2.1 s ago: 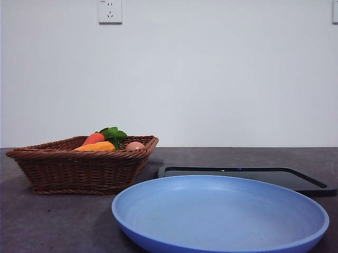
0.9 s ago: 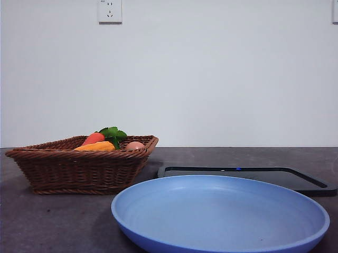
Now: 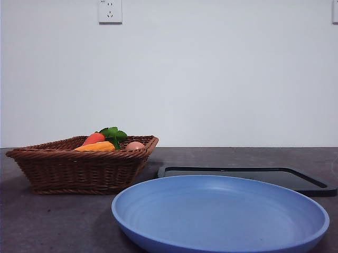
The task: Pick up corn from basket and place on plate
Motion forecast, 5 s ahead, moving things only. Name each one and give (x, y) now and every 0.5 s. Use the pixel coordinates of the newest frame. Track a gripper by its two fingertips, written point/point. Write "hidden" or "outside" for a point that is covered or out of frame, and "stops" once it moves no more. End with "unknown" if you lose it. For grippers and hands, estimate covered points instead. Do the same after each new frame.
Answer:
blue plate: (220, 217) (220, 217) (220, 217) (220, 217) (221, 208) (228, 163) (240, 88) (243, 73) (242, 72) (241, 72) (214, 118)
orange-yellow corn cob: (95, 152) (95, 152) (95, 152) (95, 152) (95, 152) (95, 152) (95, 152) (96, 152) (95, 149) (91, 143) (122, 49)
left gripper: outside outside outside outside outside outside (80, 137)/(114, 136) (81, 150)/(112, 150) (79, 149)/(106, 150) (75, 144)/(99, 147) (104, 53)/(131, 47)
right gripper: outside outside (323, 90)/(337, 107) (280, 168)/(301, 181) (275, 187)/(281, 192) (287, 140)/(291, 144) (307, 76)/(311, 80) (311, 63)/(314, 67) (310, 62)/(313, 66) (309, 61)/(312, 65) (271, 105)/(275, 108)

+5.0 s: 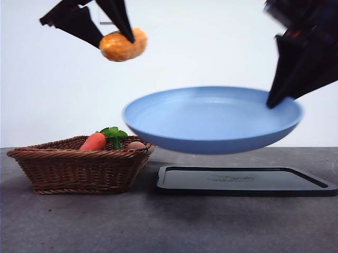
blue plate: (212, 120) (198, 110) (201, 112) (205, 110) (210, 108) (235, 152) (239, 168) (238, 171) stops
orange-yellow corn cob: (123, 45) (172, 90) (189, 96) (201, 99) (212, 103) (235, 152) (239, 164) stops
left gripper: (106, 49)/(133, 42) (152, 93)/(183, 89) (159, 99)/(197, 96) (163, 80)/(202, 69) (170, 51)/(206, 28) (173, 35)/(207, 9) (173, 33)/(207, 6) (169, 36)/(203, 10) (168, 35)/(186, 21) (173, 30)/(177, 28) (191, 18)/(194, 15)
right gripper: (269, 107)/(273, 110) (254, 112)/(257, 115) (257, 112)/(261, 115) (261, 110)/(265, 113) (266, 107)/(270, 111) (283, 153)/(286, 157) (285, 169)/(289, 173) (285, 120)/(305, 134) (324, 35)/(336, 50) (331, 33)/(334, 37) (328, 33)/(331, 36)

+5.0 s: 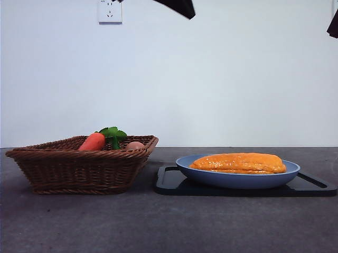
left gripper: (191, 18)/(194, 16) (189, 2)/(192, 1) outside outside outside outside outside outside outside outside outside
right gripper: (328, 33)/(331, 36) (326, 32)/(329, 36) (320, 30)/(324, 34) (314, 26)/(318, 31) (308, 23)/(312, 27) (306, 22)/(311, 26) (306, 22)/(310, 26) (304, 20)/(308, 25) (302, 16)/(307, 21) (305, 12)/(309, 17) outside

